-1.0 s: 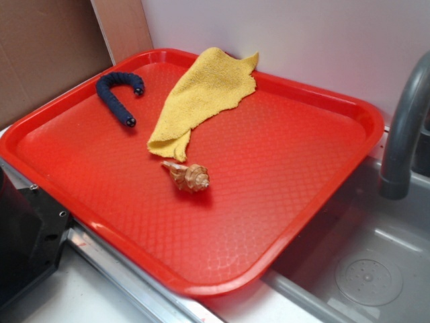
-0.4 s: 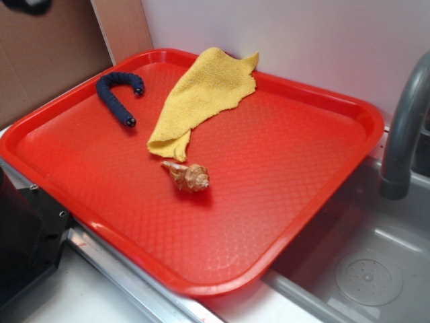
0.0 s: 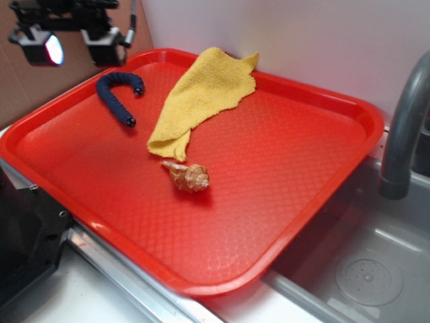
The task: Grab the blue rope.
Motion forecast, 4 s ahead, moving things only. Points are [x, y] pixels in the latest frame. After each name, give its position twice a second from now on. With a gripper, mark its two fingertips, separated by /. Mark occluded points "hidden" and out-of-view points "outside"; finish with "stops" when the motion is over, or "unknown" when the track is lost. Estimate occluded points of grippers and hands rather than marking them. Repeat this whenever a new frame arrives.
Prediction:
blue rope: [113, 94] [113, 94] [113, 94] [113, 94] [115, 94] [127, 92] [122, 93] [112, 96] [106, 97]
black robot gripper: [52, 57]/[101, 57] [93, 92]/[138, 88] [91, 97]/[134, 92] [83, 103]/[125, 94] [94, 106]/[134, 96] [113, 103]/[142, 97] [107, 100]/[128, 96] [93, 97]/[111, 95] [85, 96]/[100, 95]

